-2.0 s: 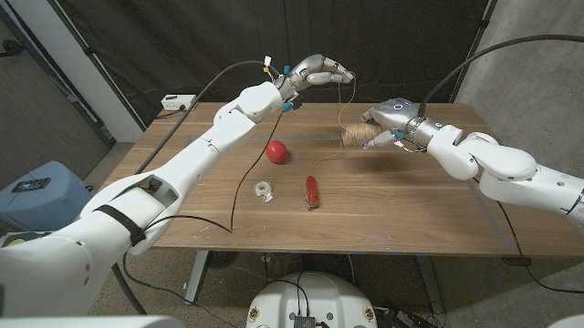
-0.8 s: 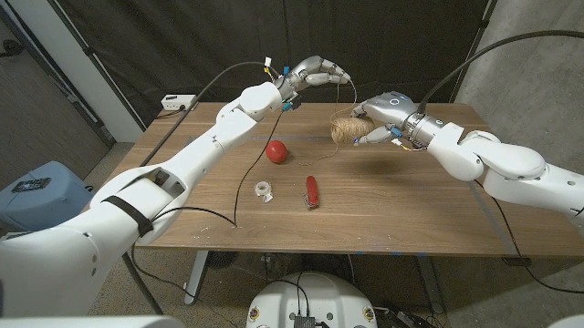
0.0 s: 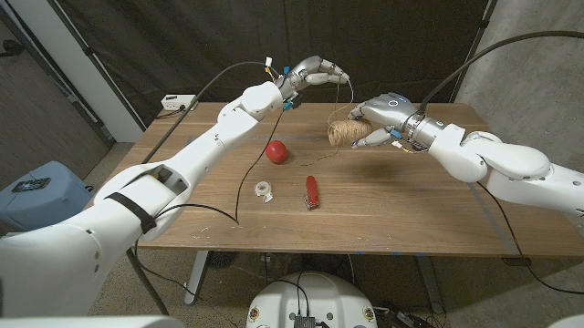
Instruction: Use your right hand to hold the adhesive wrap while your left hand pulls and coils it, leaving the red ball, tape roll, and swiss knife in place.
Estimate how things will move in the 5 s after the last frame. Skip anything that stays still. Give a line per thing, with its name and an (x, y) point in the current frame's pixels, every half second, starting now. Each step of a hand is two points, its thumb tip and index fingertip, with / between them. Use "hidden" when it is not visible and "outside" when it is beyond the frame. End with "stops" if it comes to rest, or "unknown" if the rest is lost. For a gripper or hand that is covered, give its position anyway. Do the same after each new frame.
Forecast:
spool of tan twine: (350, 133) (349, 138) (349, 145) (352, 147) (353, 147) (355, 144) (358, 137) (358, 133) (356, 131) (356, 122) (357, 112)
left robot hand: (347, 81)/(349, 77) (345, 82)/(348, 78) (345, 83)/(348, 79) (344, 85)/(347, 81) (344, 87)/(347, 84) (343, 91)/(346, 87) (340, 98)/(343, 95) (338, 100)/(341, 98) (341, 101)/(344, 100) (341, 107)/(345, 106) (340, 115)/(344, 114)
right robot hand: (353, 146)/(349, 118) (351, 150)/(347, 123) (353, 157)/(347, 130) (355, 160)/(349, 133) (357, 160)/(351, 132) (359, 157)/(352, 130) (361, 151)/(355, 123) (360, 148)/(356, 119) (358, 146)/(354, 117) (358, 138)/(355, 108) (358, 130)/(357, 98)

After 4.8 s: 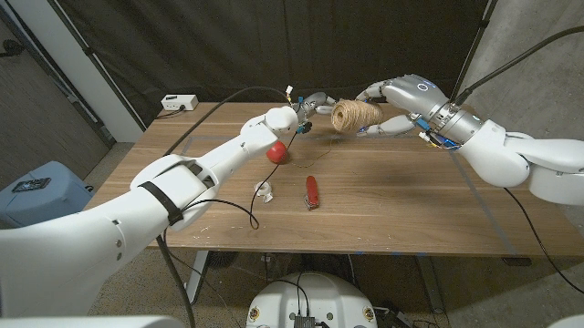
spool of tan twine: (357, 116) (358, 108) (360, 97) (359, 91) (358, 86) (357, 84) (356, 83) (356, 81) (357, 81) stops
left robot hand: (339, 112)/(343, 110) (341, 120)/(345, 118) (347, 125)/(350, 123) (350, 129)/(354, 128) (353, 133)/(357, 133) (355, 134)/(360, 134) (355, 134)/(361, 135) (356, 135)/(363, 136) (359, 137)/(367, 138) (361, 140)/(369, 141) (362, 142)/(371, 144)
right robot hand: (358, 133)/(356, 101) (359, 125)/(358, 93) (360, 116)/(360, 83) (359, 110)/(359, 78) (358, 104)/(358, 72) (357, 101)/(357, 70) (355, 99)/(356, 68) (355, 98)/(357, 67) (356, 98)/(358, 67) stops

